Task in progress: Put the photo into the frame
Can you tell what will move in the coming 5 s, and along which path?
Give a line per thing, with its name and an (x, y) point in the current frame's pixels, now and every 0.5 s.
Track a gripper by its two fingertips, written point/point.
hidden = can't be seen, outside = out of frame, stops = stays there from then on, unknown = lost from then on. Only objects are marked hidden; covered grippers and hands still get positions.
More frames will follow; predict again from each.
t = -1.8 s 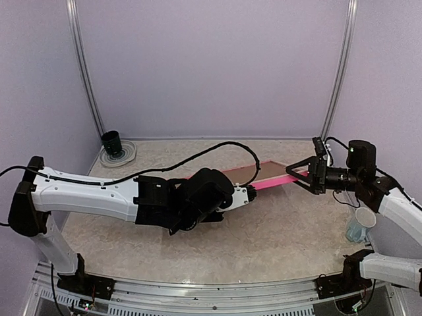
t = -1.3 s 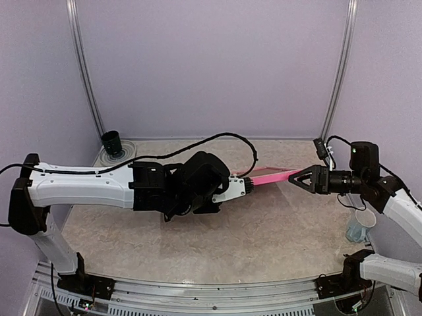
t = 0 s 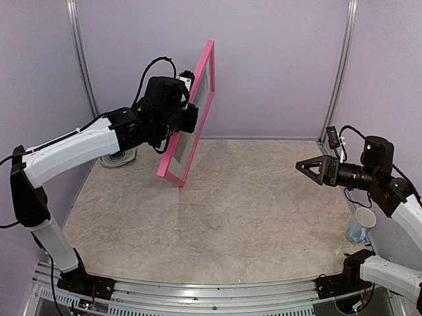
pink picture frame with photo: (191, 122) (181, 131) (172, 143) (174, 157) (178, 167) (181, 177) (185, 183) (189, 187) (196, 192) (205, 194) (213, 194)
robot's left gripper: (185, 108)/(191, 109) (165, 112)/(171, 110) (148, 139)/(151, 135) (148, 156)/(151, 152) (152, 168)/(154, 163) (154, 181)/(156, 176) (159, 191)/(161, 183) (165, 204)/(168, 195) (179, 218)/(183, 209) (200, 222)/(207, 208) (202, 223)/(211, 205)
robot's right gripper: (297, 165)/(305, 167) (296, 167)/(303, 170) (291, 177)/(298, 183) (285, 189)/(291, 200) (278, 195)/(285, 208) (264, 204)/(271, 220) (245, 215)/(252, 235) (241, 210)/(241, 231) (241, 211)/(242, 230) (249, 206)/(248, 223) (257, 201)/(257, 217)

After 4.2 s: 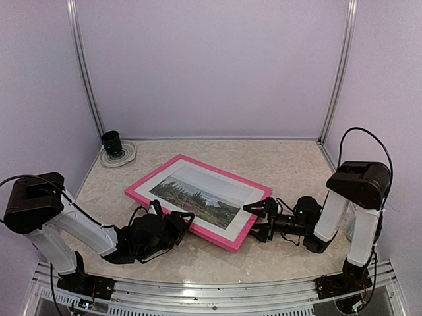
pink picture frame with photo: (200, 194) (207, 194) (216, 194) (217, 193) (218, 190) (221, 187) (226, 186) stops
robot's left gripper: (188, 224)/(194, 214) (202, 225)/(212, 209) (194, 217)/(206, 200) (141, 188)/(158, 171) (145, 193)/(165, 183) (158, 200)/(177, 191) (167, 204)/(186, 195) (159, 202)/(178, 192) (152, 193)/(172, 183) (127, 160)/(150, 153) (81, 161)/(103, 155)
robot's right gripper: (243, 208)/(243, 227) (255, 204)/(254, 220) (260, 201)/(261, 217) (263, 199)/(265, 215) (263, 193)/(269, 208) (263, 188)/(272, 203) (266, 184)/(279, 197) (269, 186)/(285, 197) (275, 191)/(294, 199) (295, 167)/(318, 168) (314, 166)/(338, 162)

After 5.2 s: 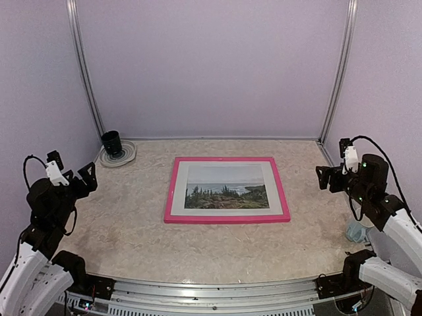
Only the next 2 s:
robot's right gripper: (317, 168)/(341, 165) (320, 171)/(343, 167) (328, 169)/(352, 168) (329, 167)/(353, 166) (326, 176)/(350, 174)

